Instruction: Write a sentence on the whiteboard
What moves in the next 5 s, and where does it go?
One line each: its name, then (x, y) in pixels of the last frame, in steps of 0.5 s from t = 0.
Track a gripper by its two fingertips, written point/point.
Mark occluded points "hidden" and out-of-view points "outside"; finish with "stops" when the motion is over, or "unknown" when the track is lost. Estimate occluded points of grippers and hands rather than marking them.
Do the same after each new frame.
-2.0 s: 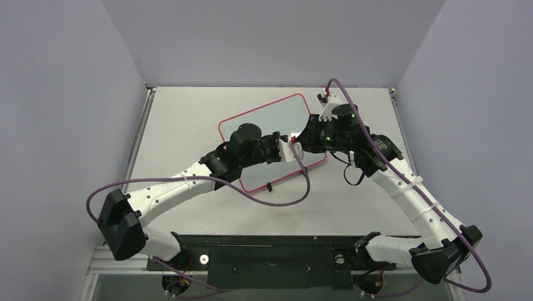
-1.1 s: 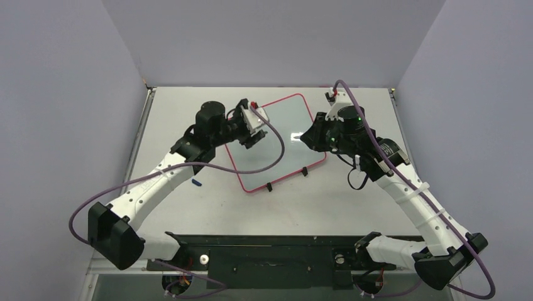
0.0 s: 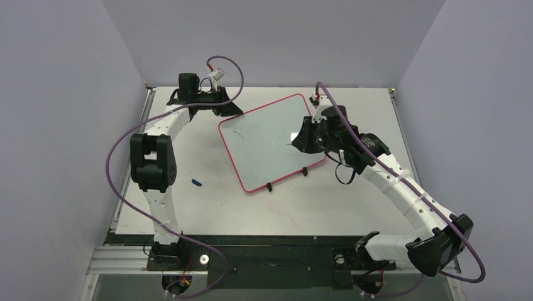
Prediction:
blue marker: (296, 144) (294, 144) (283, 144) (256, 144) (251, 140) (249, 138) (248, 136) (250, 133) (252, 130) (252, 128) (248, 134)
robot's left gripper: (240, 110)/(242, 111) (245, 114)/(247, 115) (250, 118)/(251, 119) stops
robot's right gripper: (293, 143)/(295, 143) (292, 143)/(294, 143) (284, 143)/(286, 143) (254, 144)/(256, 143) (248, 136)/(251, 135) (246, 135)/(248, 134) (248, 139)/(250, 138) (253, 142)/(255, 141) (251, 129)/(254, 128) (250, 127)/(253, 127) (246, 135)/(248, 135)

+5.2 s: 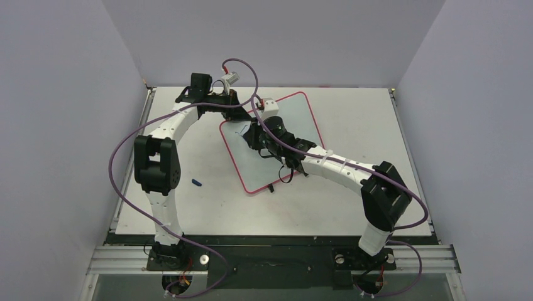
blue marker: (247, 136) (252, 136) (258, 135) (263, 134) (261, 133) (259, 131) (260, 132) (262, 136) (260, 129) (258, 123) (259, 125)
robot's right gripper: (245, 136)/(248, 135) (255, 137)/(257, 137) (257, 137)/(259, 137) (261, 134)/(263, 133) (259, 130)/(261, 130) (259, 129)/(261, 129) (259, 130)/(261, 129) (262, 137)/(264, 136) (258, 127)/(261, 127) stops

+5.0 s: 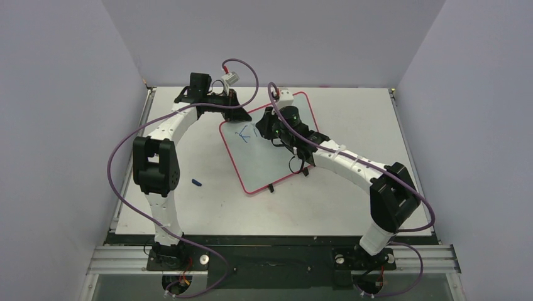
blue marker: (258, 125) (262, 123) (265, 123) (265, 125) (266, 127) (267, 130) (267, 129) (267, 126) (271, 126) (275, 127) (277, 123)
robot's right gripper: (258, 125)/(260, 124) (260, 125)/(262, 125) (264, 122)/(266, 122) (264, 126)/(266, 126) (265, 129)/(267, 128) (267, 133)/(269, 133) (265, 127)/(268, 127) (266, 125)/(268, 125) (270, 131)/(272, 131) (275, 128)/(277, 128) (276, 124)/(279, 124)

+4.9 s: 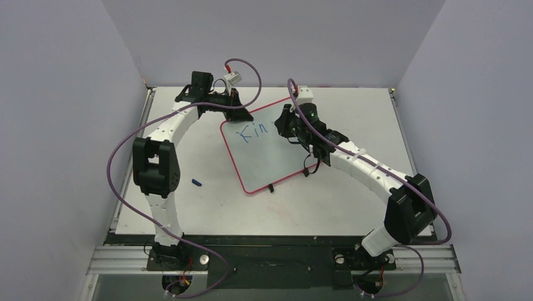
blue marker: (277, 123) (276, 124) (274, 125) (274, 121) (274, 118) (274, 117) (276, 122) (278, 129) (280, 131) (289, 126) (295, 121)
robot's right gripper: (276, 123)/(279, 122) (275, 123)/(277, 123) (272, 124)/(274, 124) (274, 129)/(276, 129) (276, 125)/(279, 124) (273, 115)/(275, 115) (276, 123)/(278, 123) (276, 130)/(278, 130) (279, 132)/(281, 132) (287, 124)/(289, 124) (292, 122)/(295, 122)

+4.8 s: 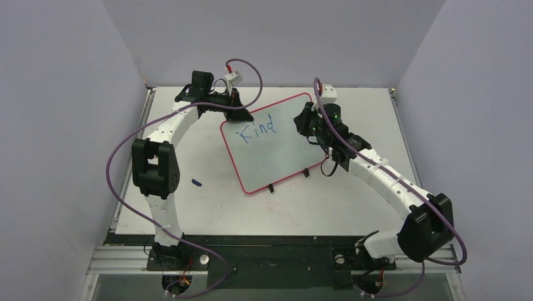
blue marker: (297, 120) (292, 123) (290, 124) (289, 123) (284, 120) (284, 124) (283, 126) (284, 121) (287, 118) (290, 126) (292, 122)
robot's right gripper: (295, 120)/(297, 120) (290, 124)/(293, 124) (290, 124)/(292, 124) (288, 123)/(290, 123) (282, 119)/(284, 119) (281, 121)/(284, 121) (282, 127)/(284, 127) (281, 119)/(283, 118) (286, 116)/(288, 116) (289, 127)/(291, 127) (291, 120)/(294, 120)

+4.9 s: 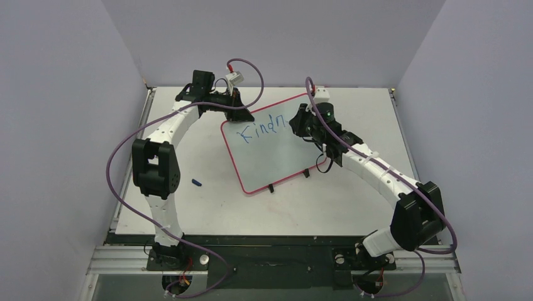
blue marker: (292, 122) (292, 119) (296, 118) (292, 115) (291, 119) (293, 123) (296, 125) (301, 119) (303, 114) stops
robot's right gripper: (291, 122)/(293, 122) (291, 119)/(293, 119) (295, 118)/(297, 118) (292, 115)/(294, 115) (289, 118)/(291, 118) (292, 123)/(294, 123) (296, 125)/(298, 125) (300, 119)/(302, 119) (303, 111)/(305, 111) (301, 111)/(303, 112) (298, 112)/(300, 112)

